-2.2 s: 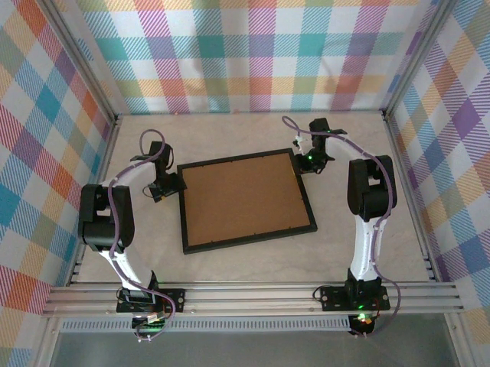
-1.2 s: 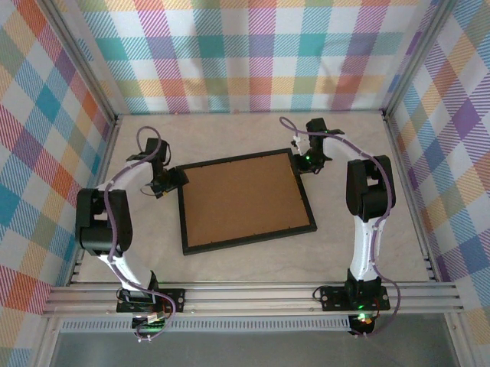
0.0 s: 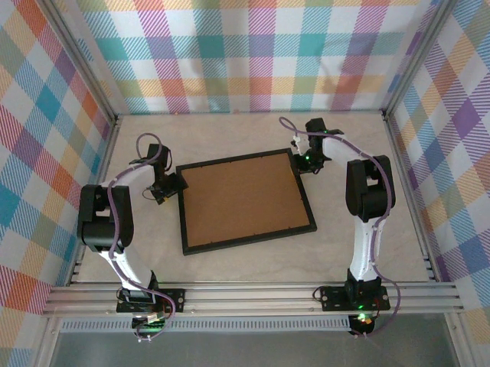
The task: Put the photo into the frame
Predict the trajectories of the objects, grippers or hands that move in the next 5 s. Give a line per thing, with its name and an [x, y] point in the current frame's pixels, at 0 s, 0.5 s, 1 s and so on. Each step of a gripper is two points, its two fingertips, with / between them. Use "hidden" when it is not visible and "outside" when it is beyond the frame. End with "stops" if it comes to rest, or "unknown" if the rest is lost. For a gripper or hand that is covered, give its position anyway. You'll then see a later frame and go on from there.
robot's left gripper: [169, 199]/[184, 190] [173, 196]/[187, 188] [172, 191]/[189, 182] [162, 199]/[180, 190] [164, 199]/[182, 190] [165, 197]/[182, 188] [171, 195]/[187, 187] [170, 191]/[188, 186] [172, 179]/[192, 172] [160, 215]/[180, 206] [159, 226]/[179, 217]

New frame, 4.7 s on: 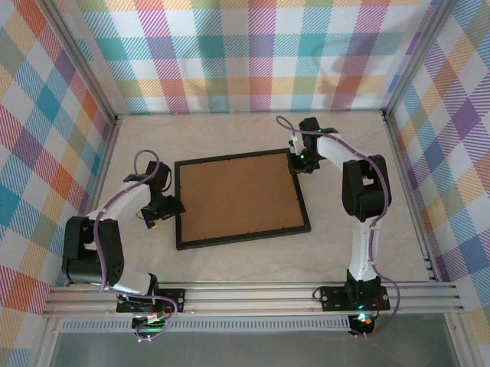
black picture frame with photo: [238, 197] [238, 197] [238, 197] [239, 197] [240, 196] [240, 196] [240, 196] [240, 196] [239, 197] [238, 198] [250, 203]
robot's left gripper: [159, 223]/[179, 214] [159, 228]/[179, 219] [161, 228]/[181, 220] [166, 228]/[186, 221] [166, 225]/[187, 220] [170, 204]/[193, 197] [164, 200]/[188, 187] [182, 149]/[202, 138] [187, 155]/[208, 145] [187, 166]/[207, 156] [198, 184]/[218, 173]
robot's right gripper: [291, 173]/[295, 173] [291, 173]/[295, 173] [291, 173]/[295, 173] [292, 173]/[295, 172] [292, 172]/[296, 172] [292, 173]/[298, 172] [290, 167]/[314, 165] [289, 219]/[315, 216] [279, 237]/[302, 243] [271, 218]/[294, 227] [269, 174]/[292, 182]

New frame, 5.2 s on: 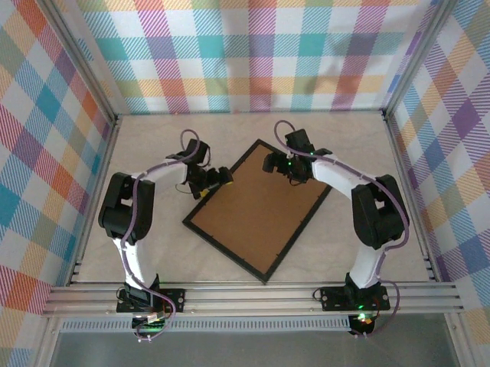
black picture frame with photo: [260, 206] [263, 208] [261, 202] [259, 197] [259, 194] [259, 194] [259, 193] [261, 189] [262, 188] [263, 186] [265, 182]
robot's left gripper: [208, 193]/[229, 183] [191, 187]/[212, 175] [194, 205]/[214, 192] [199, 214]/[221, 203] [177, 201]/[194, 183] [184, 203]/[198, 184] [185, 207]/[200, 188] [189, 209]/[202, 190] [206, 208]/[217, 188] [216, 201]/[224, 183] [217, 193]/[221, 185]
robot's right gripper: [268, 167]/[291, 174] [293, 199]/[319, 205] [289, 206]/[313, 216] [278, 166]/[300, 173] [240, 205]/[250, 199] [216, 248]/[219, 233] [216, 240]/[216, 231] [217, 237]/[217, 232] [219, 233]/[219, 229] [220, 231]/[220, 229] [221, 227]/[221, 224]

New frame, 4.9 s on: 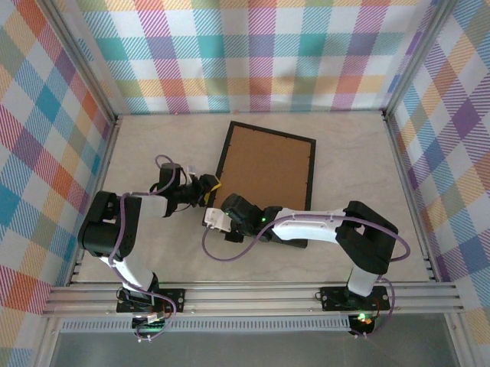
black picture frame with photo: [264, 182] [270, 180] [270, 180] [270, 179] [270, 175] [262, 162] [259, 151] [283, 144] [292, 135] [294, 144] [285, 157]
robot's left gripper: [217, 194]/[222, 184] [223, 193]/[226, 187] [223, 191]/[226, 186] [223, 191]/[226, 186] [215, 192]/[223, 176] [184, 196]/[190, 176] [184, 195]/[190, 175] [185, 198]/[190, 178] [185, 197]/[190, 177] [191, 198]/[197, 178] [200, 200]/[207, 180]
robot's right gripper: [221, 227]/[221, 225] [223, 229]/[230, 210] [233, 233]/[238, 213] [240, 221]/[242, 213] [239, 216]/[239, 210] [225, 184]/[228, 176] [227, 148]/[231, 139] [260, 133]/[268, 127] [302, 154]/[310, 153] [317, 171]/[323, 174] [314, 194]/[318, 199]

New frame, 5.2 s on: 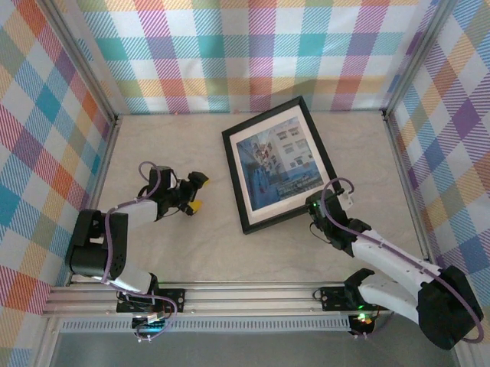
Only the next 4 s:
black picture frame with photo: [278, 164] [281, 178] [281, 181] [281, 181] [281, 181] [270, 182] [250, 187] stops
robot's left gripper: [202, 201]/[209, 182] [203, 204]/[210, 185] [201, 198]/[210, 180] [185, 190]/[199, 173] [180, 193]/[195, 176] [178, 191]/[193, 174] [174, 191]/[189, 173] [148, 187]/[168, 174] [147, 187]/[170, 180]
robot's right gripper: [312, 199]/[316, 205] [314, 216]/[316, 223] [311, 206]/[326, 221] [318, 174]/[337, 181] [316, 170]/[330, 172] [309, 177]/[314, 177] [290, 183]/[298, 184] [322, 175]/[347, 179] [326, 183]/[351, 185]

